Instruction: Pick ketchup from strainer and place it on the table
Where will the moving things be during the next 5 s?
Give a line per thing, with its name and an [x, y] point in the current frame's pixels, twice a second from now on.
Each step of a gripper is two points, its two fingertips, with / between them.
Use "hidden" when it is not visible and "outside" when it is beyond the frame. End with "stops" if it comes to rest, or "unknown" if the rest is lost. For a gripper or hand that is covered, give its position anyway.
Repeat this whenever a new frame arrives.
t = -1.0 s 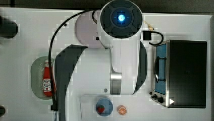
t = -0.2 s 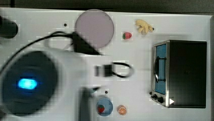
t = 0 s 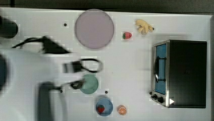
red ketchup bottle: hidden [49, 79] [49, 79] [49, 79] [49, 79] [48, 78] [48, 78] [43, 76] [37, 69] [45, 56] [91, 37]
gripper: [79, 78]/[59, 64] [38, 90]/[18, 85] [32, 91]/[13, 89] [48, 89]/[32, 89] [52, 88]/[37, 89] [53, 86]/[39, 86] [52, 84]/[42, 84] [49, 85]/[39, 84] [31, 82]/[19, 78] [47, 68]/[34, 63] [95, 53]/[84, 47]

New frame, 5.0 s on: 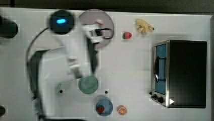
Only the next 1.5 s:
red ketchup bottle: [91, 37] hidden hidden [118, 68]
gripper: [90, 54]/[79, 48] [130, 55]/[120, 48] [123, 65]/[114, 60] [117, 73]/[104, 67]

